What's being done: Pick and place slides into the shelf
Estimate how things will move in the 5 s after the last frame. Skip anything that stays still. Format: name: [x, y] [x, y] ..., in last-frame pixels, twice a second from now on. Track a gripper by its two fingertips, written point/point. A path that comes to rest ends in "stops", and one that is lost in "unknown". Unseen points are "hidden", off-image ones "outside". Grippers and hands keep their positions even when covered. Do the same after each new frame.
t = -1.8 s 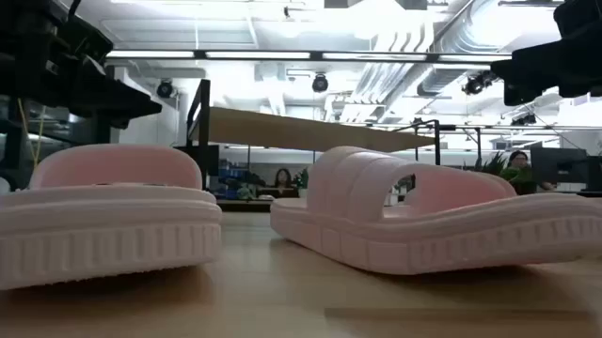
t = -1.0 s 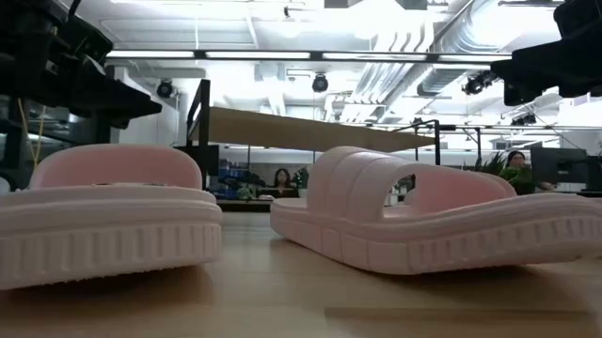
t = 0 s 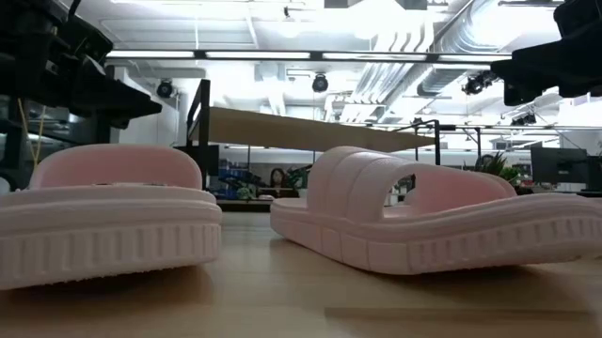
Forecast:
robot's left gripper: [161, 92]/[150, 83] [161, 92]/[150, 83] [161, 92]/[150, 83] [161, 92]/[150, 83] [161, 92]/[150, 83] [161, 92]/[150, 83] [161, 92]/[150, 83] [162, 85]/[153, 73] [167, 54]/[157, 37] [167, 55]/[158, 37] [168, 31]/[161, 13]
robot's right gripper: [509, 60]/[491, 69] [509, 60]/[491, 69] [509, 60]/[491, 69] [509, 60]/[491, 69] [509, 60]/[491, 69] [509, 60]/[491, 69] [509, 60]/[491, 69] [509, 59]/[491, 68] [506, 34]/[489, 41] [504, 34]/[487, 42] [496, 22]/[482, 34]

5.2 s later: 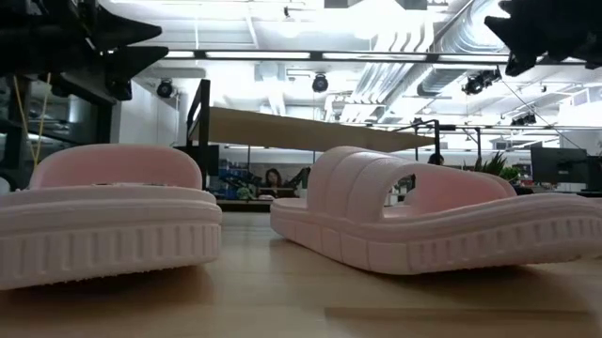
robot's left gripper: [169, 32]/[164, 15] [169, 34]/[164, 16] [169, 32]/[163, 13] [169, 33]/[162, 12] [169, 34]/[163, 13] [170, 39]/[163, 18] [169, 36]/[163, 16] [168, 23]/[161, 2] stops
robot's right gripper: [498, 4]/[484, 18] outside outside outside outside outside/[420, 5] [442, 29]/[438, 26] [472, 105]/[465, 93] [486, 140]/[479, 127] [485, 156]/[478, 140] [482, 176]/[476, 159]

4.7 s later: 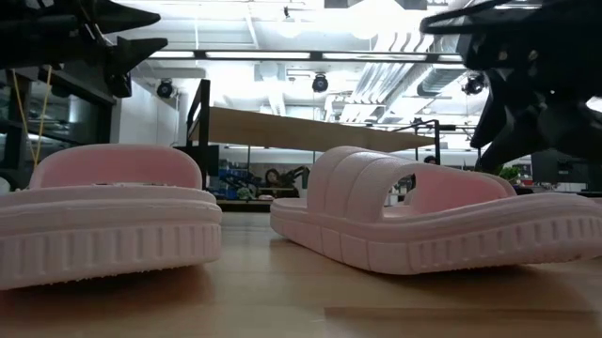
pink slide sandal: hidden hidden hidden hidden [515, 203] [518, 184] [522, 160] [515, 116] [506, 93] [492, 82] [459, 87]
robot's right gripper: [481, 163]/[474, 146] [482, 183]/[476, 166] [459, 189]/[455, 172] [453, 190]/[450, 174] [451, 183]/[451, 182] [452, 176]/[452, 175] [461, 148]/[461, 148] [470, 108]/[470, 108] [462, 85]/[462, 85] [445, 80]/[445, 80] [411, 80]/[411, 80]

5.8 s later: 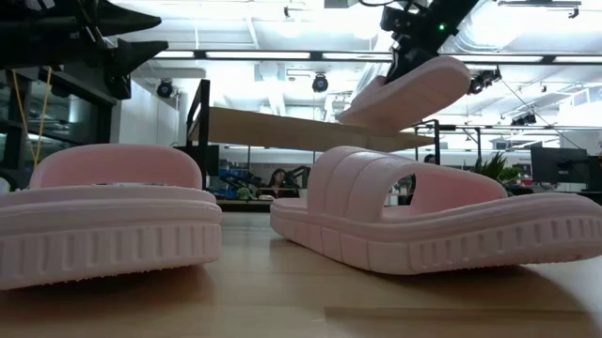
pink slide sandal: [406, 96] [394, 103] [387, 110] [385, 113] [385, 113] [387, 117] [390, 122] stops
robot's right gripper: [381, 92]/[381, 92] [372, 94]/[372, 94] [363, 113]/[363, 113] [366, 114]/[366, 114] [369, 114]/[369, 114] [373, 119]/[372, 116] [374, 121]/[372, 115] [376, 122]/[375, 115] [378, 125]/[377, 114] [376, 124]/[375, 113] [382, 112]/[382, 102]

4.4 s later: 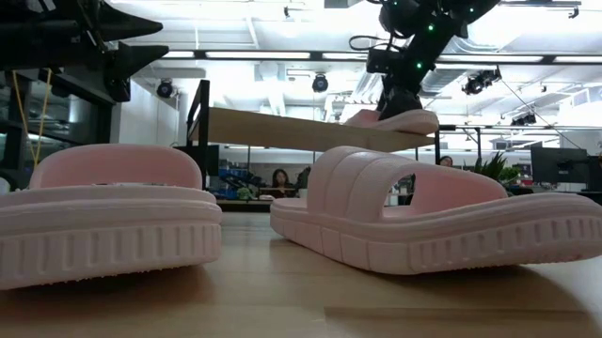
robot's left gripper: [170, 32]/[164, 12] [170, 35]/[165, 15] [170, 34]/[164, 13] [169, 32]/[164, 11] [168, 27]/[161, 5] [163, 18]/outside [148, 70]/[136, 43] [130, 80]/[117, 48] outside outside outside
robot's right gripper: [376, 124]/[375, 114] [381, 119]/[381, 108] [375, 90]/[377, 83] [367, 60]/[368, 66] [377, 30]/[375, 47] [372, 27]/[367, 48] [389, 6]/[377, 37] [386, 2]/[374, 30] stops

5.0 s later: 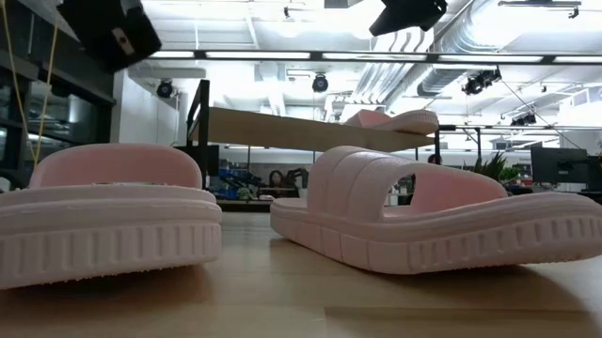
pink slide sandal: [109, 216] [109, 216] [109, 216] [109, 216] [109, 216] [109, 216] [109, 216] [107, 214] [105, 211] [101, 191] [96, 130]
robot's left gripper: outside outside [142, 47]/[117, 27] [130, 73]/[103, 62] [117, 96]/[91, 92] [125, 96]/[101, 92] [135, 122]/[113, 125] [142, 136]/[126, 146] [161, 139]/[152, 151] [155, 145]/[154, 146] [150, 125]/[149, 125]

